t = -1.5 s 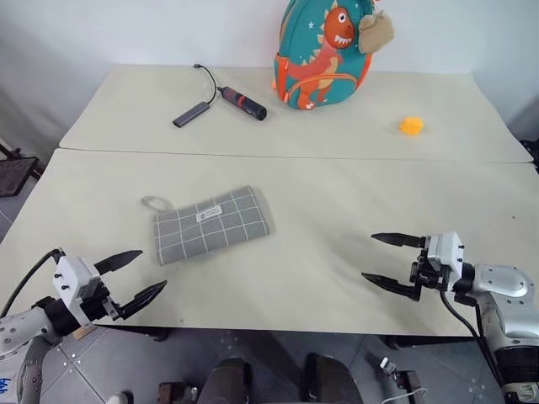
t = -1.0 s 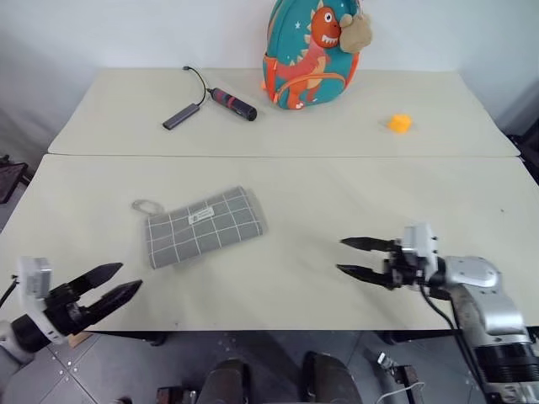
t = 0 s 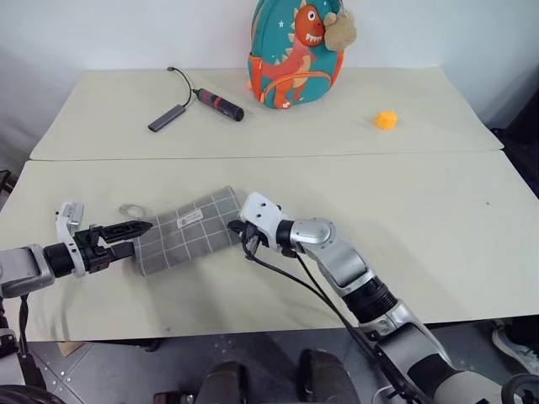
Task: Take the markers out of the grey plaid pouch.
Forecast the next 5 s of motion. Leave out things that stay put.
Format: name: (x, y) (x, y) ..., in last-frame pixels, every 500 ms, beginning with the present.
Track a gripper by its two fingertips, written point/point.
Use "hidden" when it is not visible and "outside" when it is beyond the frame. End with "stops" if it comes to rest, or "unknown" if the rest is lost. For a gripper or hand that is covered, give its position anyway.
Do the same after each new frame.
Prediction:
grey plaid pouch: (190, 230) (196, 222) (202, 214) (197, 191) (261, 210) (324, 228) (322, 229) stops
left gripper: (152, 225)/(147, 247) (163, 221)/(157, 236) (173, 216)/(168, 226) (178, 200)/(174, 206) (227, 222)/(224, 220) (276, 243)/(275, 233) (277, 244)/(275, 235) stops
right gripper: (228, 224)/(228, 226) (236, 228)/(236, 231) (243, 232)/(243, 235) (282, 222)/(280, 234) (321, 204)/(321, 211) (360, 186)/(363, 189) (276, 233)/(280, 236) (269, 221)/(275, 224) (284, 217)/(288, 220) (255, 226)/(264, 228) (258, 204)/(266, 210)

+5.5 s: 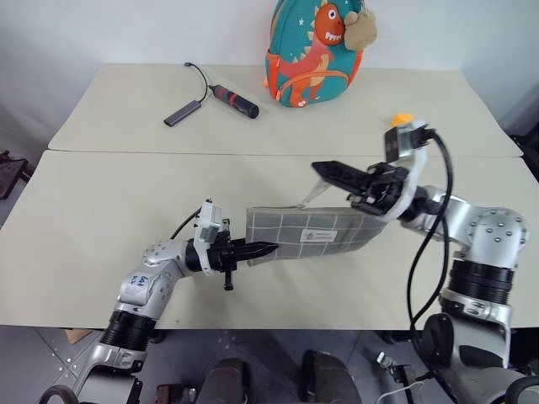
grey plaid pouch: (313, 234) (306, 235) (309, 235) (319, 233) (338, 244) (343, 248) (343, 249) (341, 249) (336, 248) (333, 248) (334, 244)
left gripper: (279, 246)/(275, 243) (275, 254)/(271, 252) (275, 251)/(272, 248) (281, 246)/(278, 243) (296, 257)/(293, 251) (302, 259)/(298, 253) stops
right gripper: (311, 164)/(318, 173) (390, 164)/(397, 176) (390, 187)/(393, 197) (419, 234)/(415, 252) (421, 198)/(419, 207) (336, 229)/(336, 233) (331, 235)/(331, 240) (330, 242)/(331, 248) (321, 243)/(325, 253) (313, 246)/(318, 254) (313, 244)/(316, 251)

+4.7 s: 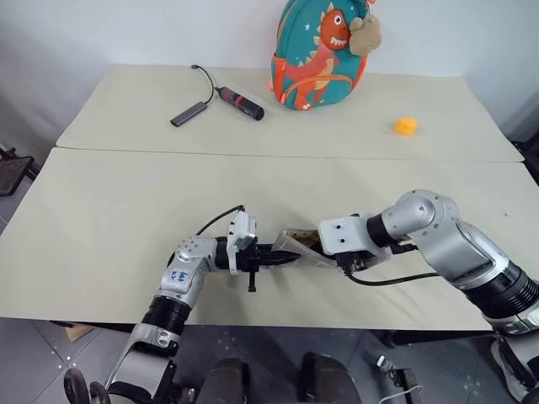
grey plaid pouch: (332, 248) (335, 240) (338, 238) (337, 239) (333, 240) (333, 242) (336, 244) (336, 244) (335, 245) (332, 247) (327, 247)
green highlighter: hidden hidden hidden (343, 234) (386, 227) (446, 243) (451, 255) (451, 255) (451, 255) (451, 255) hidden
right gripper: (311, 247)/(315, 254) (314, 242)/(317, 248) (325, 238)/(327, 245) (338, 222)/(337, 233) (378, 207)/(374, 220) (440, 214)/(430, 225) (422, 212)/(411, 227) (352, 222)/(353, 230) (318, 241)/(322, 247) (314, 242)/(319, 251) (308, 243)/(315, 254)

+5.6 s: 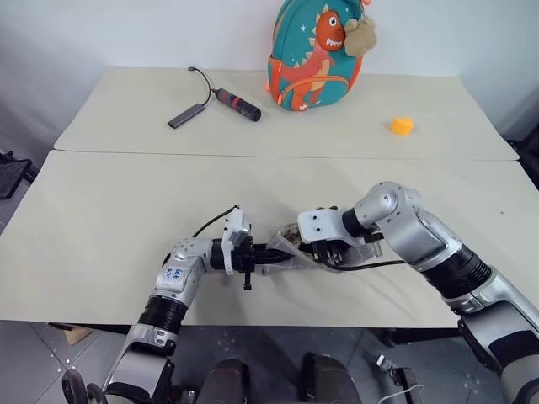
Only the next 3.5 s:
grey plaid pouch: (320, 247) (325, 245) (329, 243) (316, 245) (263, 223) (173, 218) (145, 223) (142, 223)
black marker with red cap: hidden hidden (370, 189) (411, 217) (407, 247) (399, 253) stops
left gripper: (295, 255)/(291, 249) (295, 256)/(291, 250) (295, 257)/(291, 251) (280, 259)/(276, 255) (233, 239)/(230, 242) (155, 235)/(154, 241) (124, 236)/(125, 244) (91, 246)/(115, 273)
right gripper: (300, 247)/(307, 254) (325, 215)/(328, 225) (355, 177)/(354, 190) (401, 197)/(397, 206) (395, 212)/(384, 236) (385, 214)/(374, 257) (382, 223)/(373, 269) (386, 227)/(379, 273)

